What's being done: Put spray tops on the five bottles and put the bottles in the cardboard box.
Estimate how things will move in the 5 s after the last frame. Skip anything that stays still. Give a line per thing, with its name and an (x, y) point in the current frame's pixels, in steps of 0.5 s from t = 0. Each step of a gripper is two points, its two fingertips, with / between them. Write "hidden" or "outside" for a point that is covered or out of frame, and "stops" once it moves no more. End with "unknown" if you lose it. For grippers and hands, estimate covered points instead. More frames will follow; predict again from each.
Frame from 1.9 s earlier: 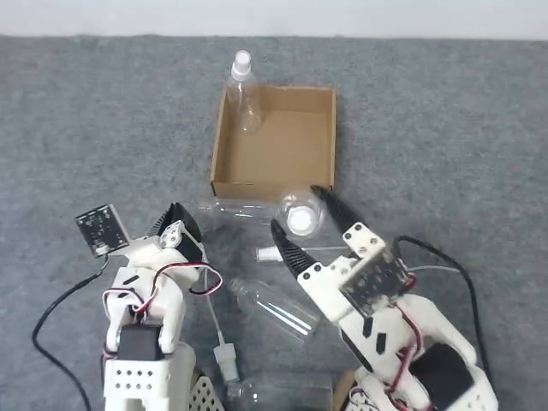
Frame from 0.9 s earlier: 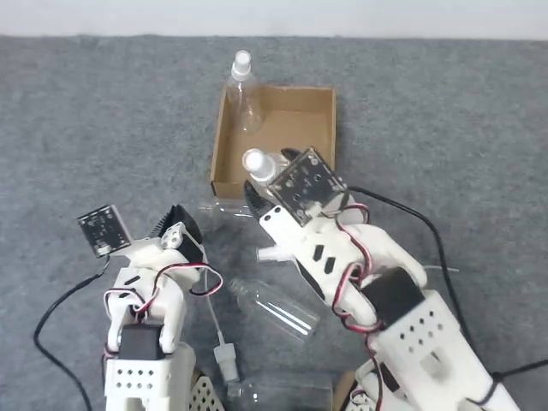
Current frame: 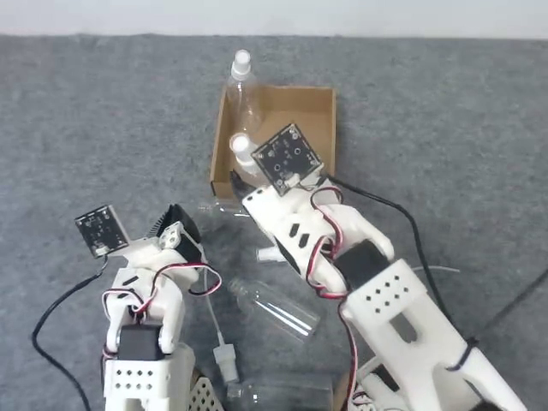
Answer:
clear bottle with white spray top: (253, 163) (247, 148) (249, 117) (247, 113) (243, 111) (241, 108) (241, 109) (243, 115) stops
left gripper: (170, 208)/(176, 205) (155, 209)/(161, 205) (151, 208)/(157, 205) (142, 206)/(147, 203) stops
right gripper: (233, 171)/(269, 147) (227, 149)/(263, 131) (229, 116)/(265, 105) (226, 109)/(262, 101) (223, 110)/(260, 102) (221, 110)/(258, 101) (221, 110)/(259, 102) (223, 127)/(263, 115) (220, 127)/(264, 115) (227, 138)/(270, 123) (242, 143)/(285, 128)

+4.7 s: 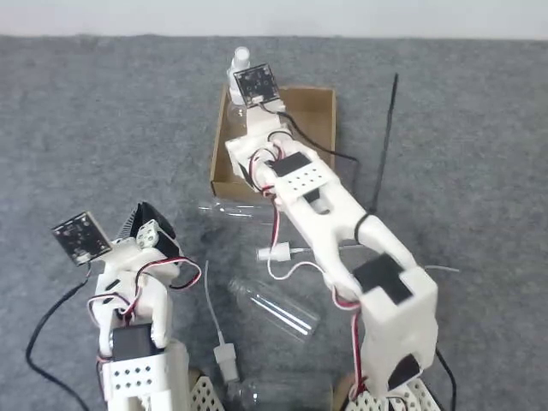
left gripper: (138, 205)/(144, 202) (138, 205)/(144, 202) (138, 205)/(144, 202) (118, 202)/(124, 198) (107, 202)/(113, 199) (93, 202)/(99, 199) stops
right gripper: (230, 142)/(273, 127) (251, 144)/(293, 129) (259, 156)/(301, 140) (266, 183)/(306, 165) (262, 221)/(299, 198) (259, 263)/(289, 234) (259, 299)/(285, 265) (259, 314)/(282, 278) (258, 319)/(281, 283) (259, 320)/(280, 287) (260, 321)/(280, 289)

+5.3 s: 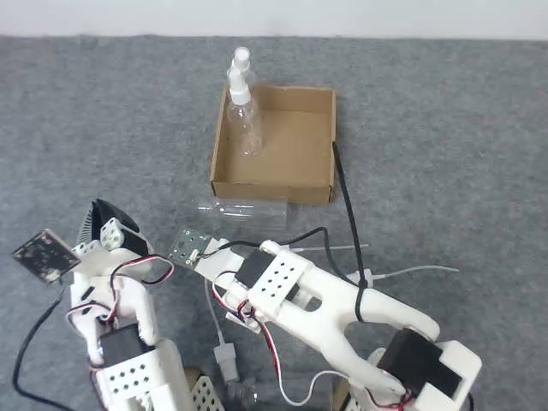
clear plastic bottle: (276, 309) (278, 305) (290, 284) (308, 256) (335, 224) (349, 209) (361, 202) (369, 199) (369, 199) (369, 198) (374, 197)
left gripper: (92, 203)/(98, 199) (92, 203)/(98, 199) (92, 203)/(98, 199) (125, 204)/(130, 201) (168, 217)/(174, 215) (192, 232)/(198, 230) (216, 243)/(223, 242) (232, 250)/(239, 250) (239, 253)/(246, 254) (248, 256)/(256, 256) (258, 261)/(278, 247)
right gripper: (260, 321)/(279, 291) (264, 316)/(283, 286) (273, 295)/(298, 266) (289, 265)/(319, 239) (315, 229)/(351, 212) (328, 211)/(367, 200) (340, 203)/(380, 195) (347, 197)/(388, 191) (347, 197)/(388, 191) (348, 196)/(389, 190) (350, 191)/(394, 186)

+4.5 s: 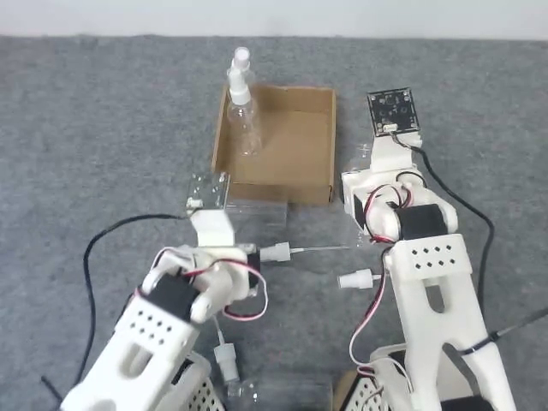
white spray top with tube: (293, 251) (293, 251) (292, 253) (291, 255) (290, 257) (278, 272) (274, 274) (265, 264) (253, 250) (238, 234) (228, 228)
white spray top with tube: (377, 277) (377, 277) (377, 277) (377, 279) (377, 292) (375, 341) (372, 364) stops
left gripper: (248, 256)/(256, 256) (258, 261)/(278, 247) (262, 266)/(287, 241) (259, 268)/(282, 239) (259, 263)/(277, 242) (258, 261)/(272, 250) (255, 259)/(269, 250) (246, 248)/(260, 239) (233, 233)/(246, 224) (215, 215)/(226, 206) (205, 207)/(216, 198)

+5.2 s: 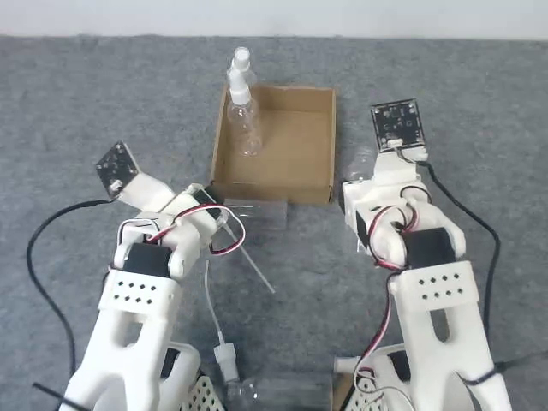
clear plastic bottle: (371, 201) (353, 212) (336, 215) (323, 221) (310, 232) (301, 236) (291, 245) (283, 253) (280, 253) stops
white spray top with tube: (225, 226) (219, 223) (209, 216) (181, 204) (152, 199) (148, 197) (151, 196) (157, 197) (160, 198) (166, 201) (170, 203)
left gripper: (202, 205)/(212, 195) (192, 196)/(201, 184) (183, 193)/(193, 181) (154, 188)/(161, 176) (120, 186)/(123, 174) (114, 186)/(116, 174) (117, 185)/(121, 173) (123, 185)/(127, 173) (127, 186)/(131, 174) (133, 188)/(137, 176) (138, 189)/(143, 177)
right gripper: (343, 190)/(389, 183) (320, 198)/(366, 185) (306, 210)/(348, 191) (292, 217)/(333, 195) (280, 231)/(317, 204) (275, 241)/(308, 211) (271, 257)/(298, 223) (265, 266)/(288, 227) (262, 267)/(284, 225) stops

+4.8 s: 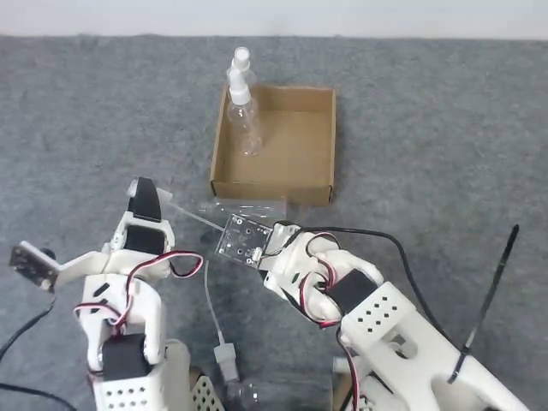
white spray top with tube: (171, 204) (169, 202) (171, 202) (187, 206) (204, 214) (212, 215) (223, 216) (235, 221) (249, 225) stops
left gripper: (139, 189)/(144, 177) (136, 189)/(141, 177) (138, 189)/(142, 177) (155, 190)/(162, 178) (173, 194)/(182, 183) (182, 195)/(192, 184) (194, 197)/(205, 185) (206, 202)/(220, 191) (222, 209)/(242, 200) (234, 222)/(266, 212) (226, 220)/(268, 207)
right gripper: (261, 266)/(283, 224) (257, 267)/(277, 226) (254, 268)/(273, 227) (254, 268)/(273, 227) (253, 267)/(271, 227) (254, 263)/(275, 225) (253, 261)/(277, 224) (254, 260)/(279, 223) (254, 258)/(281, 221) stops

